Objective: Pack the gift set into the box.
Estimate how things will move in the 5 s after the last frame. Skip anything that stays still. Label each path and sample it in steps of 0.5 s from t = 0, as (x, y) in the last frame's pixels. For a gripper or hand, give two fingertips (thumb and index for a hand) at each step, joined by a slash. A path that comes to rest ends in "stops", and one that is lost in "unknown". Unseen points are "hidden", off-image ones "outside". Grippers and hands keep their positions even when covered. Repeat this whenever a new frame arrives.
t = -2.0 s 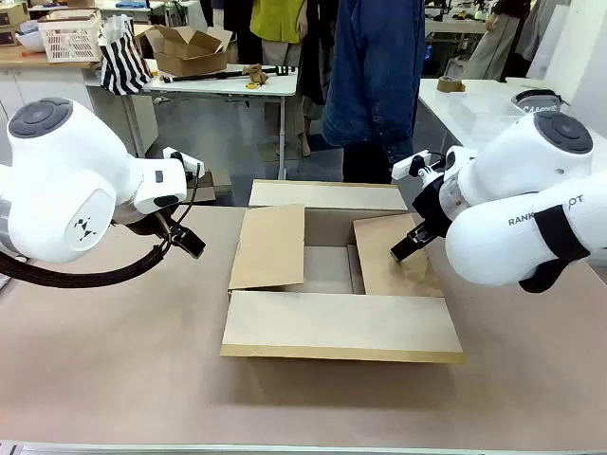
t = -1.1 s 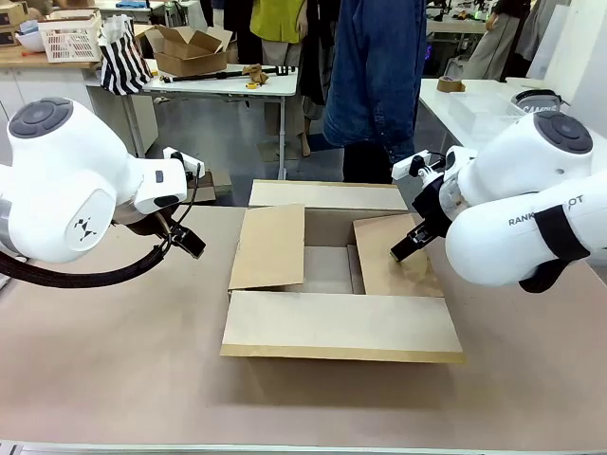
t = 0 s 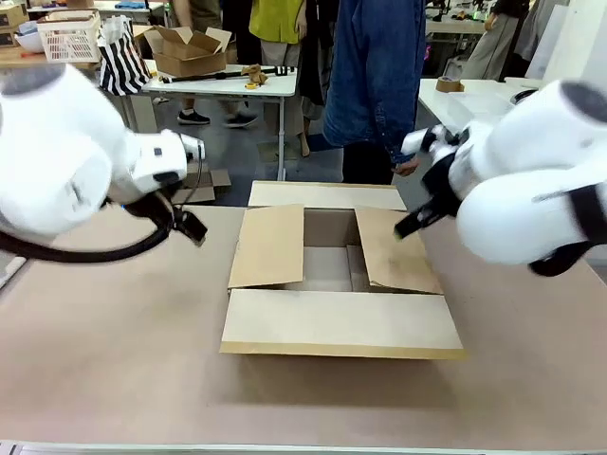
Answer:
white marker with black cap: hidden (529, 152) (529, 152) (529, 152) (520, 144) (504, 132) (487, 119) stops
hand on the left: (415, 168)/(407, 174) (419, 161)/(413, 166) (489, 149)/(495, 151) (524, 147)/(535, 149) (516, 142)/(525, 144) (503, 129)/(511, 130) (489, 117)/(496, 117) (487, 118)/(494, 119) (489, 104)/(495, 102) (489, 110)/(494, 109) (506, 131)/(513, 131)
robot's left gripper: (200, 245)/(166, 226) (179, 206)/(144, 193) (158, 205)/(139, 202) (4, 89)/(58, 147) (9, 96)/(59, 151) (110, 129)/(117, 168) (216, 218)/(184, 230) (223, 228)/(189, 237) (301, 210)/(250, 215) (340, 251)/(287, 239) (321, 256)/(274, 236)
robot's right gripper: (430, 220)/(397, 238) (468, 156)/(423, 163) (475, 163)/(434, 154) outside outside outside stops

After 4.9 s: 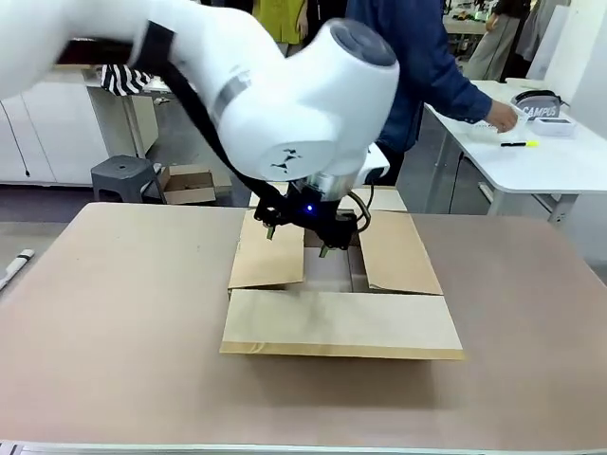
yellow and black highlighter: (520, 144) (520, 144) (511, 129) (500, 116) (494, 120) (487, 125) (485, 127) (485, 127) (485, 127) (485, 127) hidden
hand on the left: (505, 129)/(511, 129) (514, 140)/(522, 140) (508, 130)/(516, 131) (498, 116)/(504, 118) (495, 117)/(502, 120) (493, 119)/(500, 122) (490, 121)/(496, 124) (490, 110)/(496, 111) (489, 105)/(495, 104) (502, 106)/(507, 106) outside
robot's left gripper: (323, 253)/(274, 234) (317, 266)/(274, 245) (299, 256)/(258, 233) (292, 242)/(250, 218) (262, 218)/(216, 195) (238, 205)/(189, 188) (221, 212)/(172, 203) (207, 223)/(163, 228) stops
robot's right gripper: outside outside outside outside outside outside outside outside outside (454, 162)/(415, 126) (408, 183)/(358, 193)

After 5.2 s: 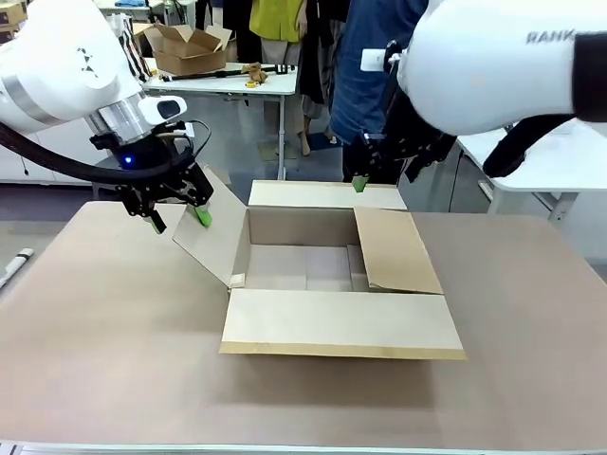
robot's right gripper: (408, 181)/(358, 188) (424, 198)/(373, 216) (392, 235)/(348, 255) (392, 239)/(349, 255) (407, 225)/(366, 247) (435, 200)/(392, 225) (477, 198)/(426, 218) (492, 222)/(439, 237) (488, 222)/(435, 234) (506, 240)/(453, 237) (508, 243)/(456, 240)

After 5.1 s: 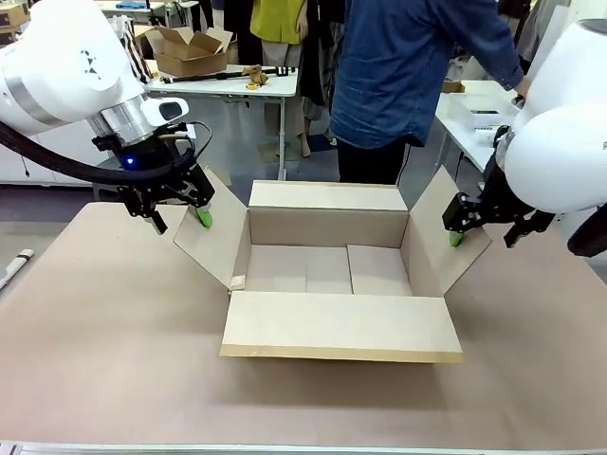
grey CAMPUS pencil pouch: (538, 105) (536, 86) (499, 89) (482, 94) (482, 99) stops
hand on the left: (527, 98)/(537, 97) (538, 76)/(546, 75) (498, 80)/(506, 80) (480, 85)/(487, 85) (477, 95)/(484, 96) (474, 99)/(480, 100) (470, 91)/(475, 92) (417, 159)/(412, 165) (404, 173)/(399, 179) (416, 177)/(410, 184) (419, 170)/(414, 177)

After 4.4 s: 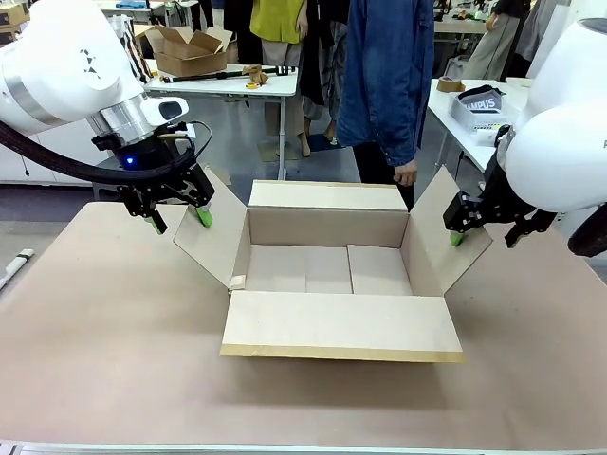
white plastic basket: (487, 115) (487, 115) (487, 115) (487, 114) (487, 107) (483, 87) (457, 95) (419, 107) (376, 117) (346, 148) (334, 213)
white marker with black cap: (485, 123) (485, 123) (485, 123) (485, 123) hidden hidden hidden (398, 118) (348, 126) (313, 154) (299, 216)
yellow and black highlighter: (485, 127) (485, 127) (485, 127) (485, 127) hidden (483, 99) (448, 107) (392, 119) (340, 126) (304, 154) (289, 216)
white digital clock: (486, 117) (486, 117) (486, 117) (486, 117) hidden (485, 90) (455, 97) (408, 109) (363, 119) (334, 147) (322, 210)
grey CAMPUS pencil pouch: (481, 102) (481, 102) (481, 102) (481, 102) (483, 95) (480, 74) (464, 83) (434, 97) (403, 106) (383, 137) (377, 205)
hand on the left: (415, 178)/(410, 186) (418, 171)/(413, 179) (421, 164)/(416, 172) (493, 112)/(492, 122) (498, 109)/(498, 121) (486, 85)/(487, 99) (441, 88)/(446, 106) (376, 92)/(380, 110) (319, 93)/(314, 106) (282, 119)/(269, 132) (264, 182)/(250, 193)
hand on the right: outside outside outside (454, 82)/(463, 86) outside (459, 65)/(469, 65) (451, 70)/(462, 71) (436, 80)/(448, 85) (416, 91)/(431, 101) (406, 122)/(422, 135) (404, 185)/(417, 198)

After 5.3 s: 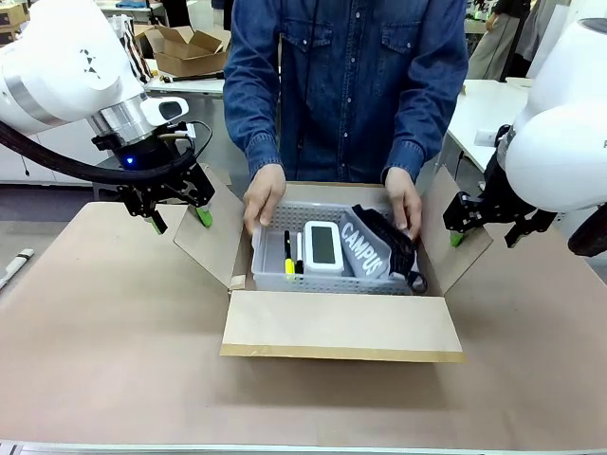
white marker with black cap: (299, 253) (299, 271) (299, 271) (299, 271) (299, 271) (299, 271) (299, 271) (299, 271) (299, 271) (299, 271) hidden
yellow and black highlighter: (288, 254) (288, 271) (288, 271) (288, 271) (288, 271) (288, 271) (288, 271) (288, 271) (288, 271) (288, 271) hidden
white digital clock: (322, 248) (321, 264) stops
grey CAMPUS pencil pouch: (377, 246) (373, 261) stops
hand on the left: (266, 223)/(250, 232) (272, 240)/(249, 257) (308, 155)/(306, 167) outside outside outside outside outside outside (262, 181)/(256, 205) (260, 186)/(267, 224)
hand on the right: (402, 226)/(414, 237) (394, 238)/(409, 250) (407, 152)/(392, 171) (403, 198)/(408, 204) (404, 194)/(407, 200) (403, 196)/(406, 202) (406, 203)/(410, 208) (409, 204)/(415, 211) (410, 201)/(418, 210) (397, 202)/(406, 213) (383, 213)/(390, 222)
robot's left gripper: (206, 224)/(164, 231) (206, 224)/(164, 231) (206, 224)/(164, 231) (206, 224)/(164, 231) (206, 224)/(164, 231) (206, 224)/(164, 231) (212, 198)/(178, 214) (123, 105)/(140, 157) (143, 114)/(149, 158) stops
robot's right gripper: (507, 244)/(455, 241) (507, 244)/(455, 241) (507, 244)/(455, 241) (507, 244)/(455, 241) (507, 244)/(455, 241) (507, 244)/(455, 241) (494, 204)/(448, 193) (576, 115)/(573, 60) (549, 131)/(530, 88) (555, 130)/(535, 87) (555, 131)/(535, 88)

